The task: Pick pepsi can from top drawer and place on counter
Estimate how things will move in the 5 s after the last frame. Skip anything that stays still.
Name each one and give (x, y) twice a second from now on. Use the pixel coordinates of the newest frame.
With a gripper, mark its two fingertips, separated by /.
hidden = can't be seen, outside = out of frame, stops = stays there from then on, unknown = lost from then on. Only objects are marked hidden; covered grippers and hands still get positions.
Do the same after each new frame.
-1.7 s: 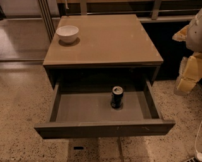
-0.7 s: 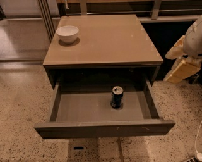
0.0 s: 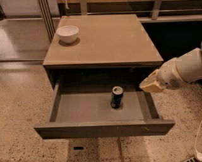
blue Pepsi can: (117, 97) (117, 97) (117, 97) (117, 97) (117, 97) (117, 97) (117, 97) (117, 97) (116, 95) (117, 95) (114, 90)
robot gripper with yellow fingers: (140, 87)/(140, 85) (139, 84)/(140, 81) (137, 86)/(138, 83) (134, 92)/(135, 89) (130, 100)/(134, 89) (124, 107)/(131, 89) (119, 108)/(128, 90) (115, 107)/(124, 88) (111, 100)/(118, 85) (111, 100)/(119, 86) (110, 96)/(117, 81)

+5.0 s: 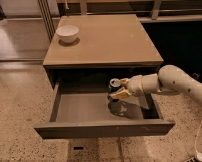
blue Pepsi can: (114, 90) (114, 77) (116, 69) (120, 64) (123, 59) (131, 47) (137, 39) (138, 40) (139, 40) (139, 40) (140, 42)
robot gripper with yellow fingers: (110, 96)/(117, 81) (110, 83)/(117, 65) (112, 75)/(119, 57) (115, 70)/(123, 52) (118, 65)/(126, 47) (126, 53)/(134, 35) (131, 45)/(140, 28) (132, 45)/(142, 30) (132, 45)/(142, 31) (133, 44)/(143, 32) (133, 45)/(143, 34)

